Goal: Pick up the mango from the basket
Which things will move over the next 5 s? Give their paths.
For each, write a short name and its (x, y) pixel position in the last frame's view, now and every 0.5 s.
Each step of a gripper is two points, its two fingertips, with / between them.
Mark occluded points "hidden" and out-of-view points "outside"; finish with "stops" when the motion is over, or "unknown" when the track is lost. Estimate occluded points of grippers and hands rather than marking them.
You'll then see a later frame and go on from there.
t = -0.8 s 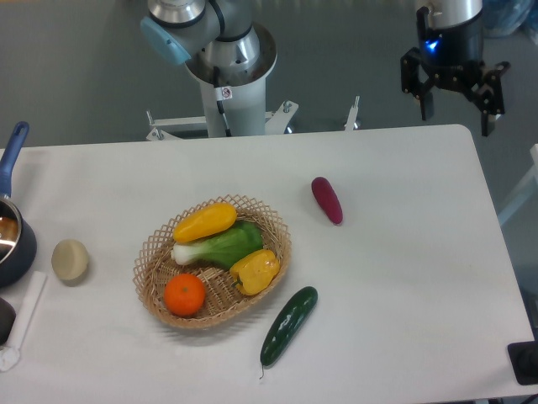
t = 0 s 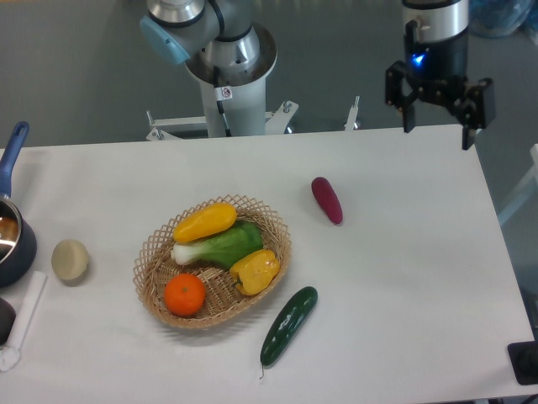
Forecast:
yellow mango: (205, 222) (205, 222) (205, 222) (205, 225) (199, 240) (196, 247) stops
wicker basket: (213, 262) (213, 262) (213, 262) (209, 266) (192, 280) (185, 286) stops
green bok choy: (220, 247) (220, 247) (220, 247) (219, 250) (208, 268) (203, 275) stops
orange: (184, 295) (184, 295) (184, 295) (178, 296) (151, 300) (140, 302) stops
yellow bell pepper: (255, 271) (255, 271) (255, 271) (250, 279) (227, 306) (217, 317) stops
gripper: (474, 138)/(418, 124) (430, 165)/(372, 153) (370, 180)/(312, 172) (314, 186)/(263, 172) (318, 188)/(267, 173) (297, 217)/(251, 196) (258, 245)/(229, 210) (232, 255)/(211, 216) (222, 264)/(204, 224) stops

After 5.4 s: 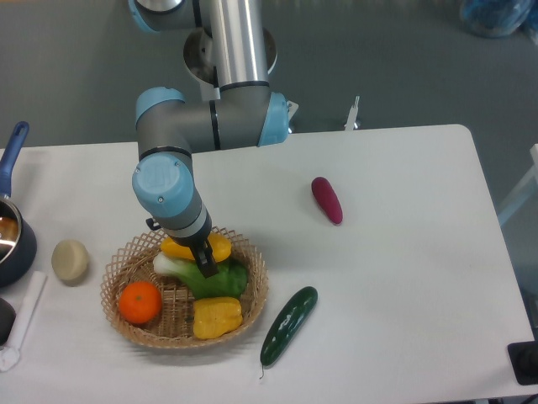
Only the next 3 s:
yellow mango: (196, 247) (196, 247) (194, 250) (193, 245) (261, 242) (330, 239) (367, 237)
gripper: (221, 268)/(204, 228) (221, 268)/(205, 230) (220, 260)/(209, 237) (219, 254)/(208, 232) (257, 252)/(236, 234) (367, 238)/(334, 227) (411, 232)/(374, 223)

